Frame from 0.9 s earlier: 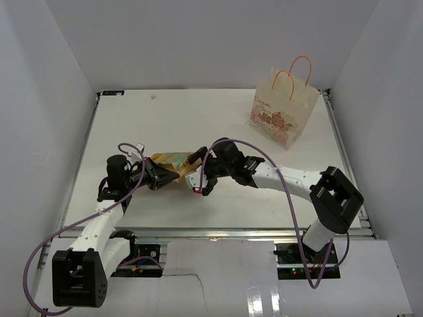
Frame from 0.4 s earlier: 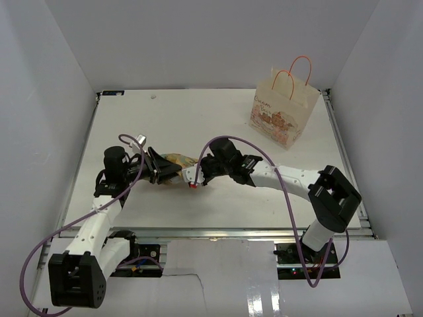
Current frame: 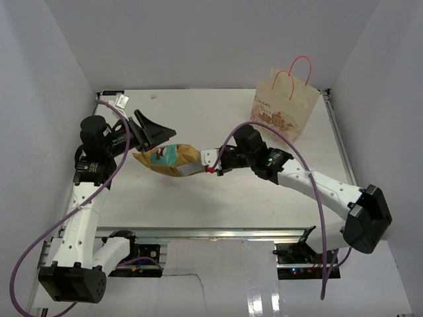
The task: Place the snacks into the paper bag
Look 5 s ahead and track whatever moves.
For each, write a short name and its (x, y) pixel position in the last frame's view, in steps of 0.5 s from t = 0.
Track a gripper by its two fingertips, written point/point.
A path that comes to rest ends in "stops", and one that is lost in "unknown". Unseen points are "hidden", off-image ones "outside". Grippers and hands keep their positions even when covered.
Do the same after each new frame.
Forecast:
tan and teal snack bag: (171, 160) (240, 69) (306, 37) (311, 51) (315, 57) (317, 68) (317, 74) (316, 85) (297, 100) (287, 106) (287, 106)
robot's left gripper: (169, 137)/(176, 132) (153, 133)/(166, 129) (158, 147)/(169, 143) (159, 150)/(170, 145) (160, 150)/(171, 146) (161, 151)/(171, 147) (161, 151)/(172, 147) (161, 151)/(172, 147) (161, 152)/(172, 147) (159, 152)/(171, 148) (143, 144)/(160, 140)
robot's right gripper: (204, 162)/(204, 159) (268, 78)/(269, 76) (327, 56)/(329, 55) (326, 70)/(328, 69) (331, 74)/(332, 73) (334, 85)/(335, 84) (334, 91)/(337, 89) (334, 91)/(339, 89) (334, 90)/(339, 87) (309, 87)/(329, 71) (308, 142)/(331, 136)

